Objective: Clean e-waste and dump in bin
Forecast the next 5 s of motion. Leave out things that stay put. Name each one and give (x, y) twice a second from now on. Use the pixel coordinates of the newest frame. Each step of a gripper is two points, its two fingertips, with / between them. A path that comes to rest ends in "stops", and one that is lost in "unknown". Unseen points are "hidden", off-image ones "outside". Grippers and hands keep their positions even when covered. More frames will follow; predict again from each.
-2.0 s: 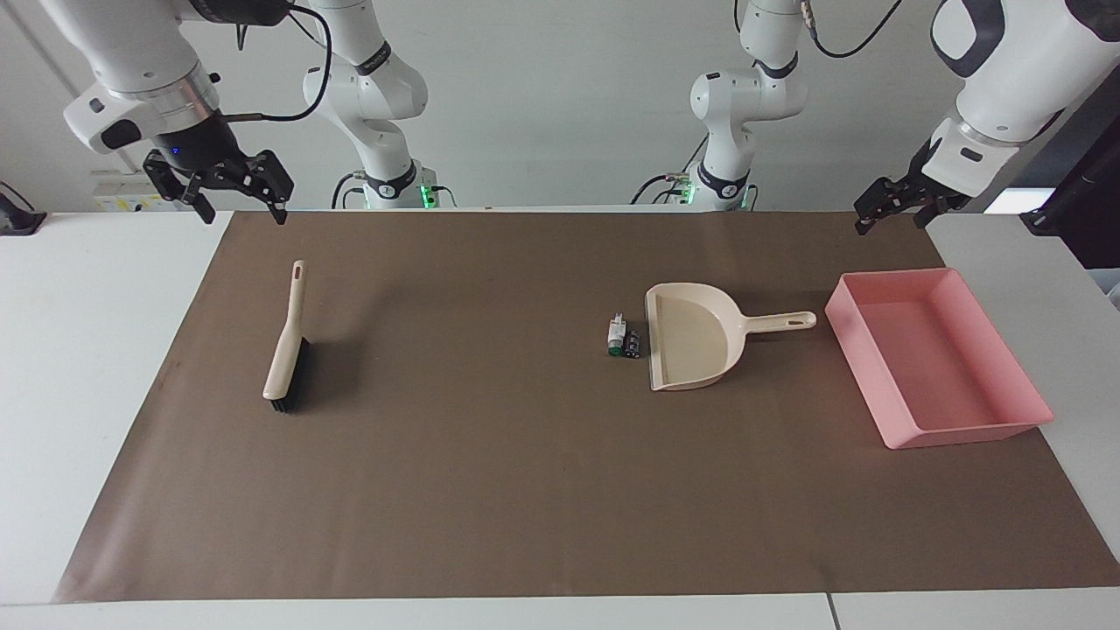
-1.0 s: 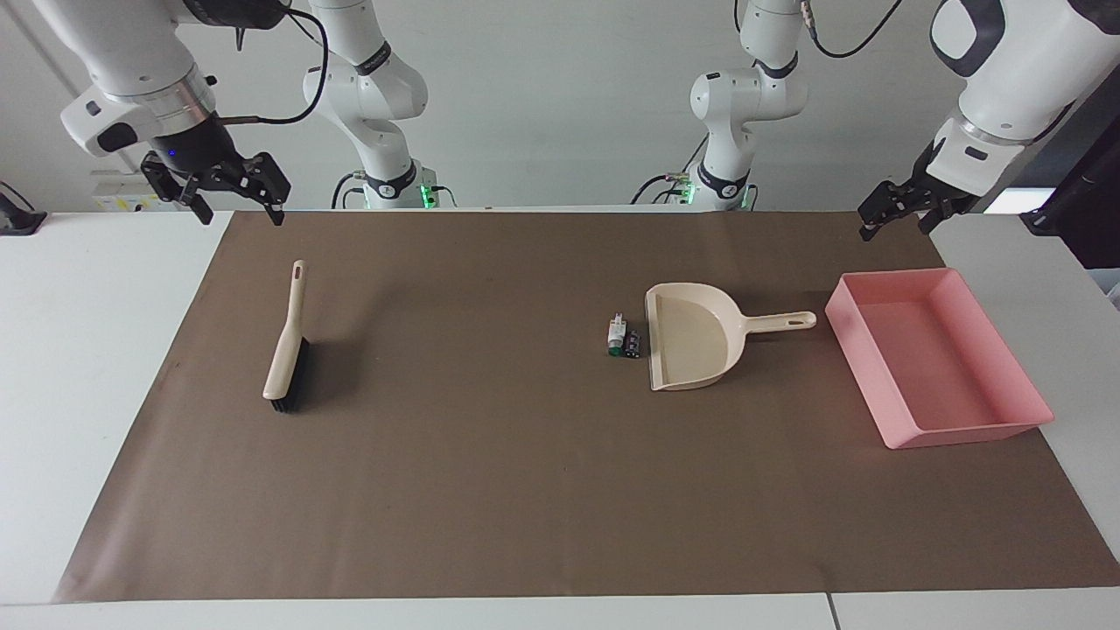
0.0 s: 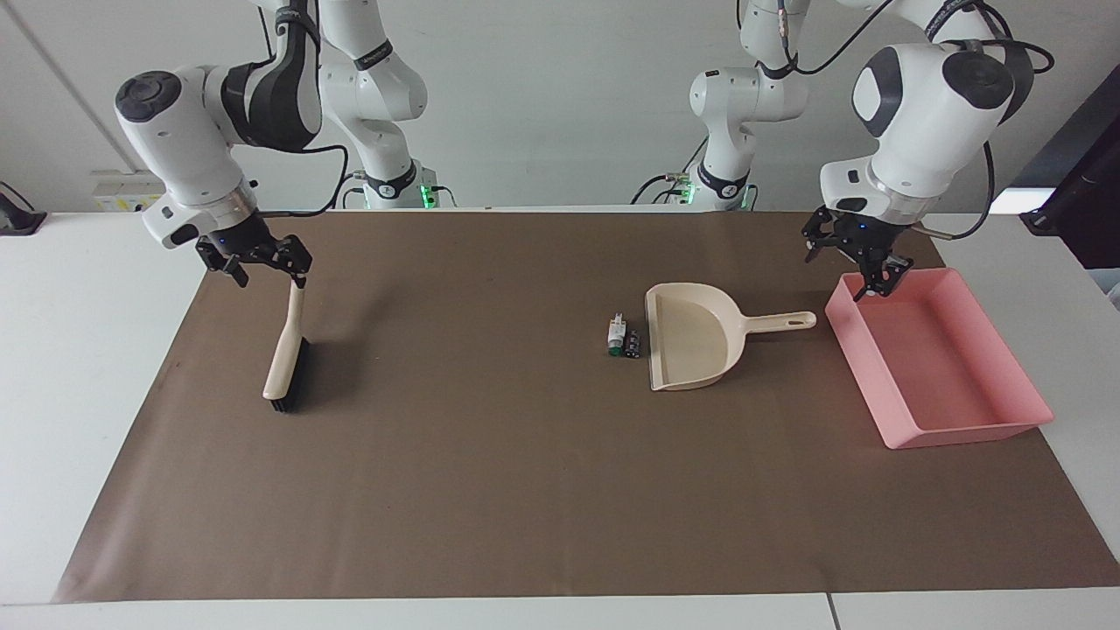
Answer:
beige hand brush: (289, 345) (289, 345) (289, 345) (289, 345) (289, 346) (296, 346) (395, 338) (487, 315) (523, 309) (570, 320) (608, 315)
robot's left gripper: (814, 261)/(859, 296) (777, 293)/(803, 330) (774, 302)/(791, 337) (767, 307)/(781, 340) (768, 320)/(773, 333) (780, 313)/(786, 326) (772, 313)/(775, 326) stops
robot's right gripper: (246, 284)/(300, 285) (266, 305)/(313, 305) (274, 306)/(319, 306) (284, 308)/(319, 308) (297, 310)/(309, 310) (300, 308)/(313, 308) (398, 298)/(411, 298) (476, 273)/(489, 272) (510, 268)/(522, 267) (559, 281)/(570, 281) (592, 275)/(604, 275)

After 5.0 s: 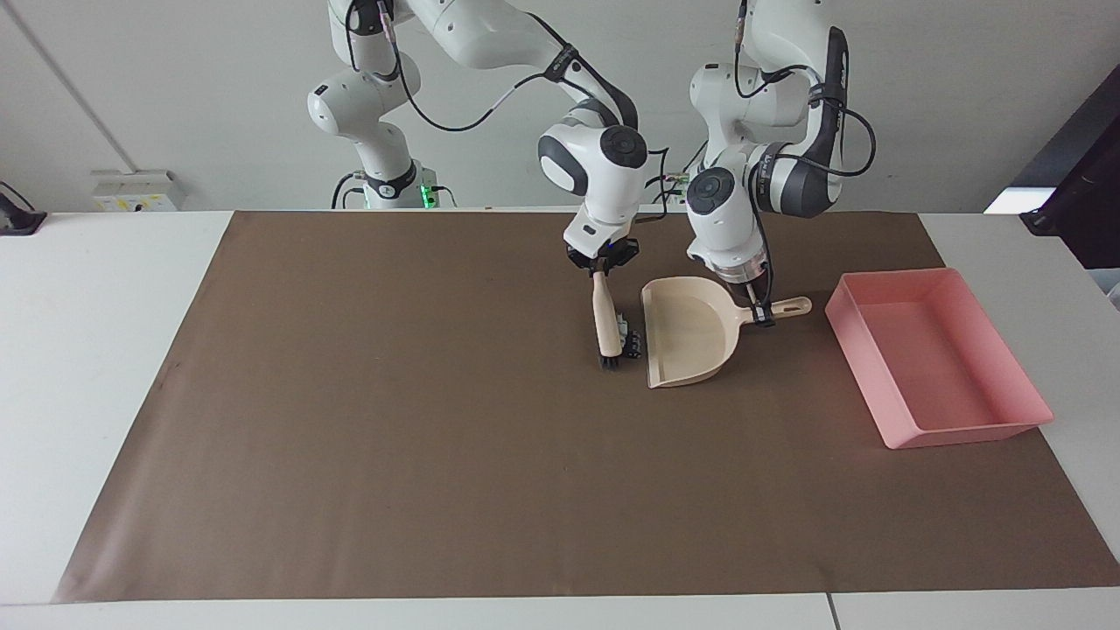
beige hand brush: (607, 315) (652, 305) (644, 283) (565, 278) (393, 301) (292, 327) (290, 336) stops
beige dustpan: (702, 329) (698, 327) (693, 328) (698, 323) (754, 316) (886, 300) (972, 294) (990, 314) (979, 328) (1010, 309) (955, 298)
green-capped push-button switch: (621, 333) (686, 320) (684, 321) (689, 316) (745, 307) (876, 291) (959, 284) (983, 301) (943, 327) (903, 358) hidden
small black electronic component: (632, 347) (700, 352) (690, 348) (703, 347) (774, 344) (912, 328) (998, 319) (998, 331) hidden (877, 327) hidden
robot's left gripper: (766, 311)/(769, 324) (763, 311)/(766, 324) (756, 322)/(759, 335) (750, 321)/(753, 334) (822, 310)/(828, 324) (962, 289)/(972, 303) (1054, 276)/(1066, 289) (1089, 284)/(1099, 299) (1078, 296)/(1086, 313) outside (1072, 248)/(1082, 265)
robot's right gripper: (591, 275)/(603, 275) (639, 266)/(651, 262) (648, 252)/(659, 248) (572, 230)/(585, 228) (388, 253)/(403, 252) (295, 284)/(309, 284) (293, 299)/(306, 298) (290, 306)/(303, 305) (289, 305)/(302, 304) (284, 304)/(309, 302) (280, 310)/(330, 307)

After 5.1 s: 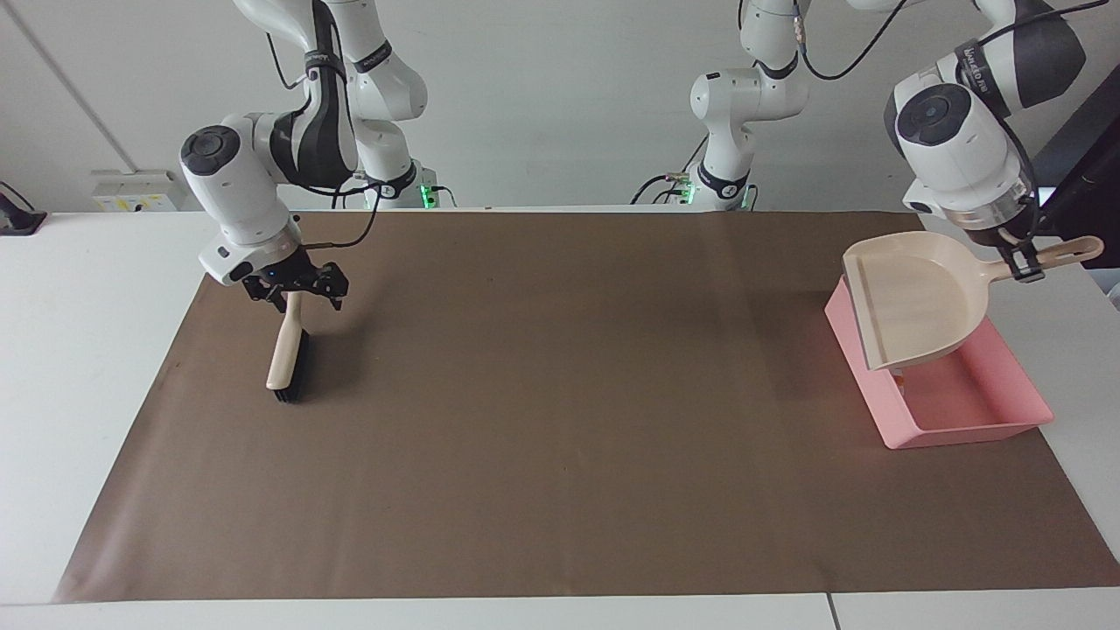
beige dustpan: (931, 296) (755, 309) (696, 330) (672, 334) stops
robot's left gripper: (1012, 264)/(1019, 280) (820, 293)/(822, 308) (758, 313)/(761, 327) (735, 318)/(738, 331) (736, 321)/(740, 334) (737, 313)/(745, 341) (760, 293)/(793, 321) (780, 301)/(831, 306) (853, 259)/(909, 258) (881, 210)/(940, 209) (882, 206)/(941, 205)
robot's right gripper: (287, 309)/(339, 307) (242, 267)/(305, 268) (190, 207)/(251, 219) (208, 218)/(269, 228) (208, 213)/(271, 222) stops

